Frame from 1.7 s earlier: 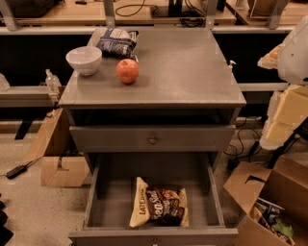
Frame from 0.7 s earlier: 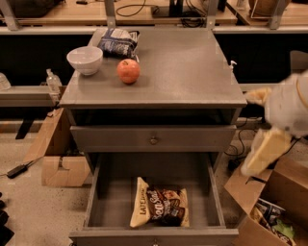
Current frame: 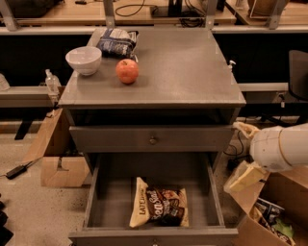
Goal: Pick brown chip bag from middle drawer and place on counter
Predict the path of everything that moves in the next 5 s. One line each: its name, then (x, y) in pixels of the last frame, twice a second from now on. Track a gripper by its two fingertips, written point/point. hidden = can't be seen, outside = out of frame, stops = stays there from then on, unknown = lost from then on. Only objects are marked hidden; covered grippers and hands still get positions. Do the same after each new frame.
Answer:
robot gripper: (234, 124)/(227, 189) (231, 126)/(223, 190) (228, 127)/(219, 190) (212, 142)/(203, 200) (195, 157)/(188, 209) (181, 168)/(175, 217) (174, 173)/(168, 220) (170, 182)/(165, 221) (169, 192)/(166, 219) (167, 196)/(164, 217) (167, 197)/(164, 216)

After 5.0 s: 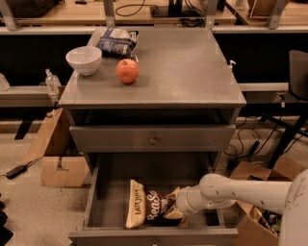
brown chip bag: (155, 206) (155, 202) (154, 199) (152, 178) (147, 147) (146, 132) (146, 118) (152, 100) (172, 77) (190, 55) (197, 41)
robot gripper: (167, 197)/(164, 216) (168, 192)/(165, 212) (169, 188)/(165, 207) (171, 168)/(165, 189) (172, 137)/(163, 160) (173, 123)/(164, 146) (174, 109)/(166, 133) (179, 91)/(172, 115) (192, 67)/(187, 88) (205, 45)/(201, 63) (210, 34)/(206, 49)

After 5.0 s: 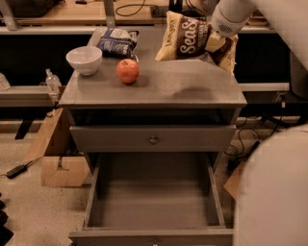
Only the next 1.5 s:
brown chip bag: (197, 41) (195, 23) (194, 13) (193, 8)
robot gripper: (210, 34)/(206, 49) (208, 17)/(205, 33) (206, 9)/(204, 25) (206, 5)/(203, 22)

